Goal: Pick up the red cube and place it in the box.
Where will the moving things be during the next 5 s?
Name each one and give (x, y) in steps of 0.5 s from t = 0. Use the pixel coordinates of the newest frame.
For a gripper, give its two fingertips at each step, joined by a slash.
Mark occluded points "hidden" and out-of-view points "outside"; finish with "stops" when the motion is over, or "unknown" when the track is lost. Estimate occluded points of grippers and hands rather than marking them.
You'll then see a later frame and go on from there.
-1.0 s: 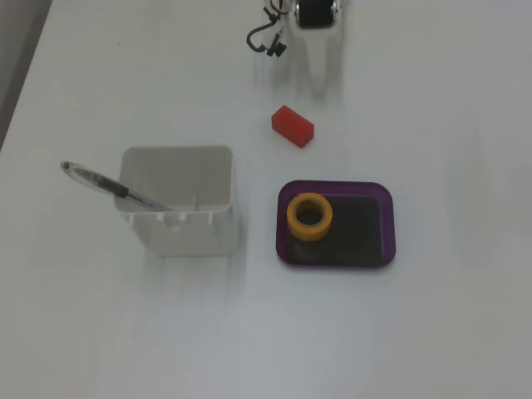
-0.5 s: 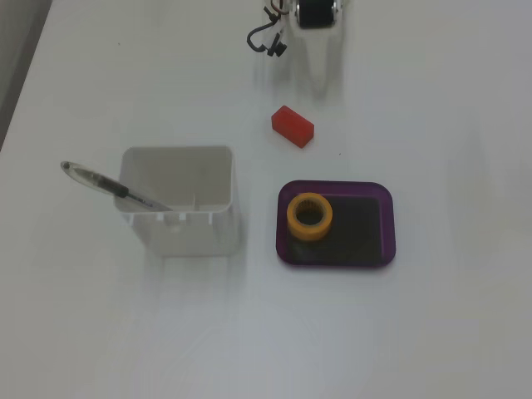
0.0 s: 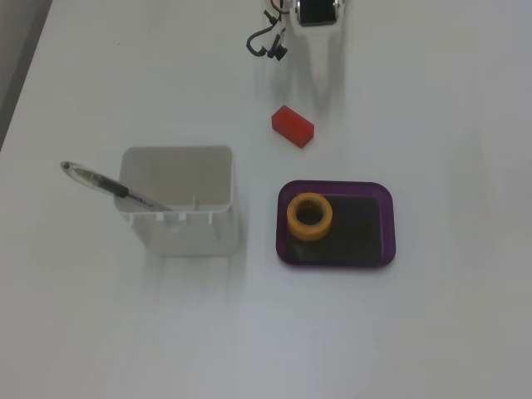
red block: (293, 126) (293, 126) (293, 126) (297, 125) (305, 123) (342, 105) (380, 113) (354, 191) (377, 205) (372, 212) (367, 224)
gripper: (318, 86)/(318, 86) (292, 80)/(292, 80) (290, 101)/(281, 111) (292, 113)/(277, 129) (303, 121)/(291, 137) (328, 117)/(326, 122) (395, 104)/(398, 106) (366, 190)/(367, 193) (379, 206)/(381, 210) (377, 208)/(379, 213) (380, 208)/(386, 221)

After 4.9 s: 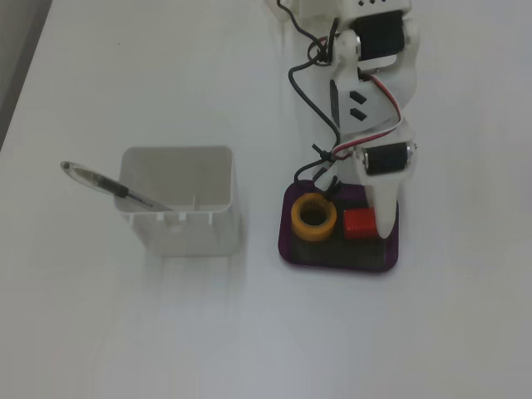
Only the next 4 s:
gripper: (379, 212)/(385, 225) (389, 118)/(396, 123) (316, 34)/(315, 35) (288, 71)/(284, 73) (301, 83)/(299, 90) (308, 81)/(308, 81) stops

